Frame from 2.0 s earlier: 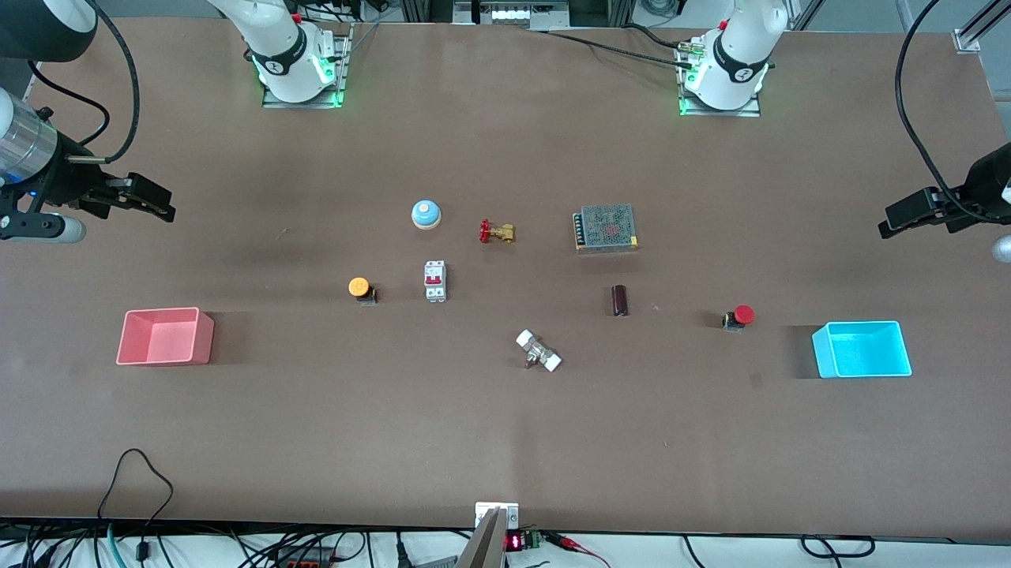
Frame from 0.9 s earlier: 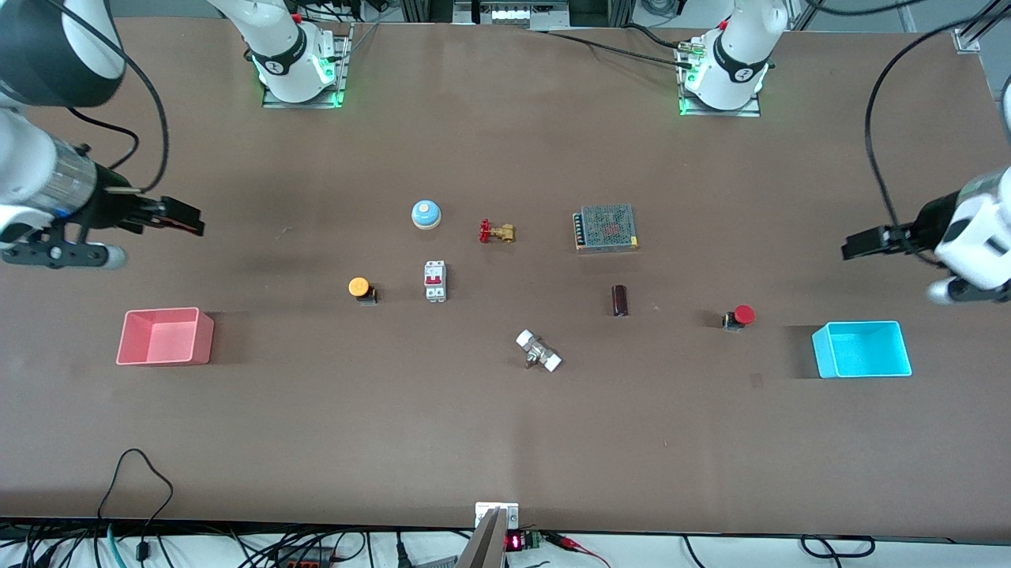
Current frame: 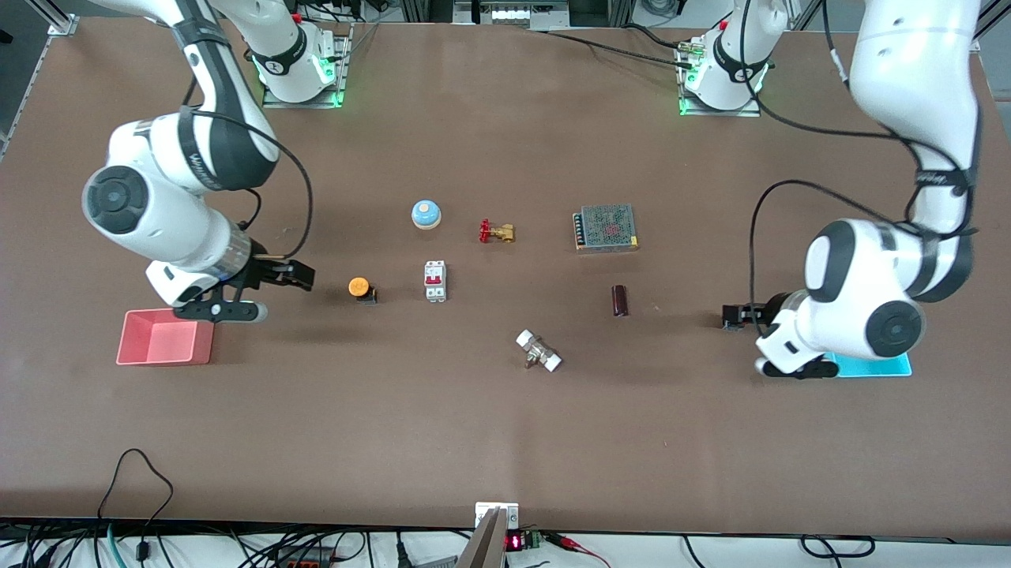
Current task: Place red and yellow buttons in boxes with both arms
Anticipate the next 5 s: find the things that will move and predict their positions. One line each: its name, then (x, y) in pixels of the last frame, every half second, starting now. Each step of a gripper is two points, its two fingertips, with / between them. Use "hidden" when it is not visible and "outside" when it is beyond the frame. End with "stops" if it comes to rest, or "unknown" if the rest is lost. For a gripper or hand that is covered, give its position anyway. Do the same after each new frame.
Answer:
red push button: (738, 317) (738, 317) (738, 317) (738, 317) (775, 328) (813, 339) (852, 351) (874, 354) (892, 356) (874, 347) (866, 347)
robot's left gripper: (727, 311)/(771, 311) (718, 317)/(760, 317) (714, 312)/(755, 312) (719, 310)/(745, 312) (726, 314)/(741, 315) (777, 335)/(793, 336) (843, 345)/(859, 344) (855, 341)/(871, 339) (882, 349)/(898, 347) (864, 337)/(879, 335) (857, 336)/(871, 334)
robot's right gripper: (260, 284)/(308, 286) (312, 290)/(358, 291) (318, 301)/(363, 301) (333, 304)/(376, 304) (337, 300)/(379, 299) (337, 298)/(379, 297) (339, 297)/(378, 295) (344, 297)/(374, 295) (350, 297)/(369, 296) stops

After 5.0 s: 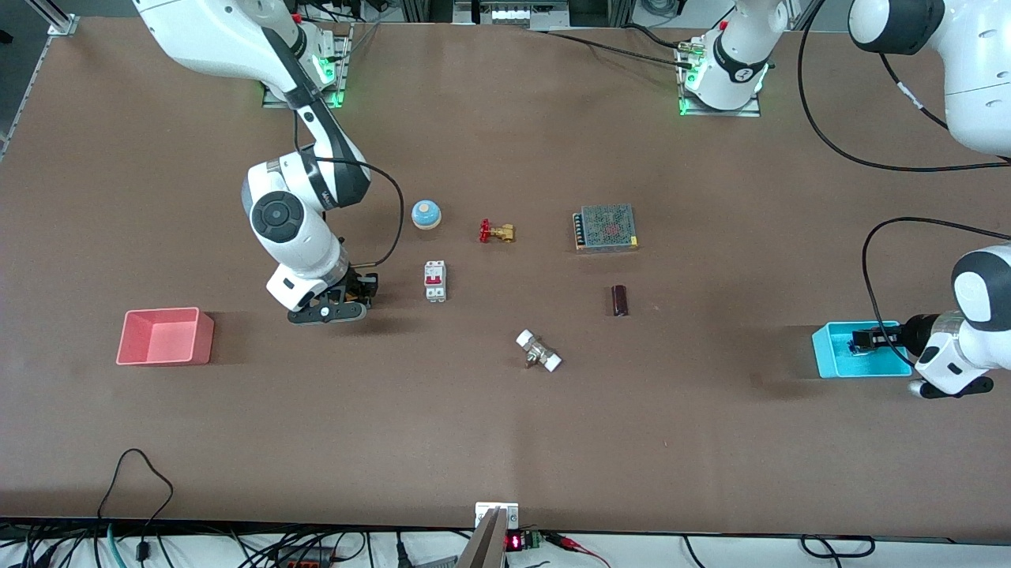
yellow push button: (359, 290) (309, 289) (195, 292) (177, 311) (163, 330) (155, 341) (160, 339) stops
robot's left gripper: (857, 336)/(871, 334) (856, 339)/(870, 337) (850, 343)/(872, 341) (865, 357)/(910, 353) (887, 344)/(941, 344) (875, 320)/(931, 317) (860, 317)/(915, 314) (852, 301)/(911, 298) (894, 273)/(955, 266) (887, 266)/(948, 259) (887, 266)/(949, 259)
robot's right gripper: (345, 302)/(363, 300) (293, 298)/(314, 296) (174, 293)/(197, 291) (111, 326)/(134, 323) (117, 350)/(139, 347) (137, 347)/(157, 343) (142, 342)/(161, 338) (148, 341)/(167, 337) stops

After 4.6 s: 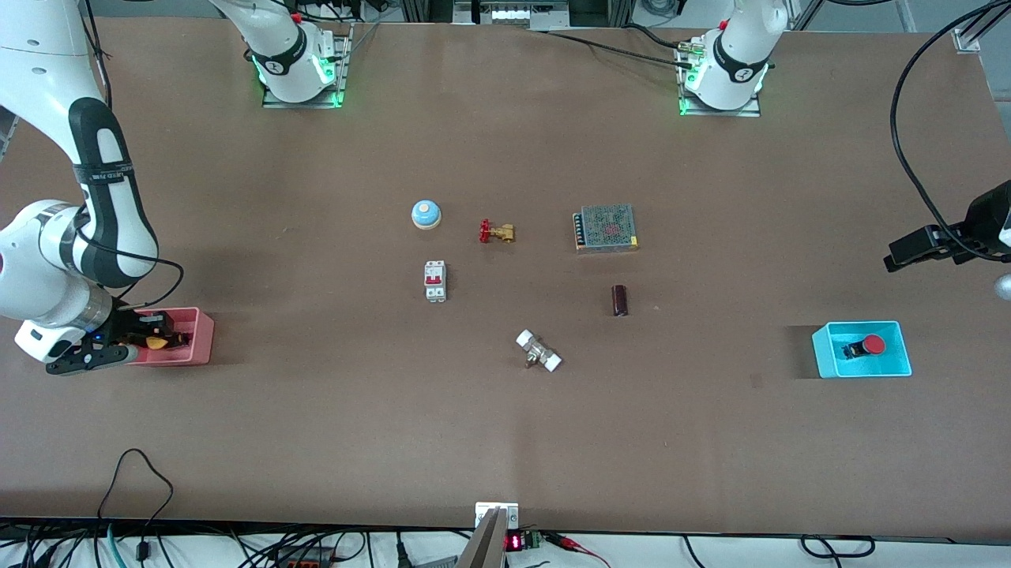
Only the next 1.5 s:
robot's right gripper: (147, 343)/(172, 337) (138, 345)/(177, 337) (95, 334)/(146, 323) (39, 238)/(105, 228)

